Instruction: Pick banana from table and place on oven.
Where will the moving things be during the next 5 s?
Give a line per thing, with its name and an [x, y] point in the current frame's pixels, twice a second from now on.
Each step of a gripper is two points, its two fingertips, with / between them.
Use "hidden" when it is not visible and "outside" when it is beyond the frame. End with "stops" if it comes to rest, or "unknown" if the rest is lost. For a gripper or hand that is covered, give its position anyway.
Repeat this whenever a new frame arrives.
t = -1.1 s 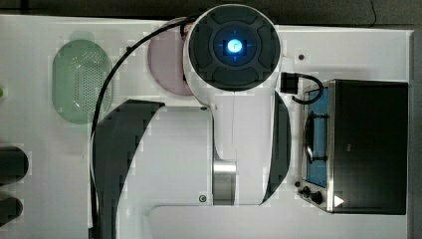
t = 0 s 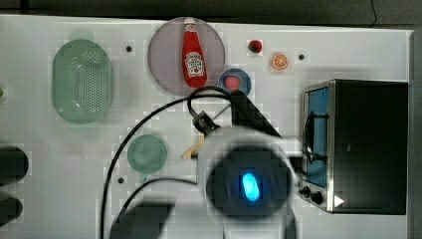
peeled yellow banana: [205, 149] hidden hidden [205, 149] hidden hidden hidden [236, 146] [282, 146] [363, 154] [390, 159]
gripper: [239, 163]/[211, 129] [227, 156]/[205, 132] [222, 148]/[202, 127] [216, 155]/[197, 136] [205, 152]/[195, 143] [211, 150]/[204, 142] [216, 136]/[206, 125] [231, 171]/[217, 155] [288, 163]/[277, 150] [377, 172]/[366, 161] [411, 176]/[397, 168]

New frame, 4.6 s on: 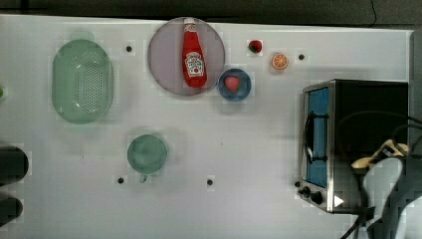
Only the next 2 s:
gripper: [396, 175]/[384, 165] [413, 176]/[394, 164] [408, 162]/[371, 145] [399, 167]/[359, 146] [330, 159]/[286, 122]

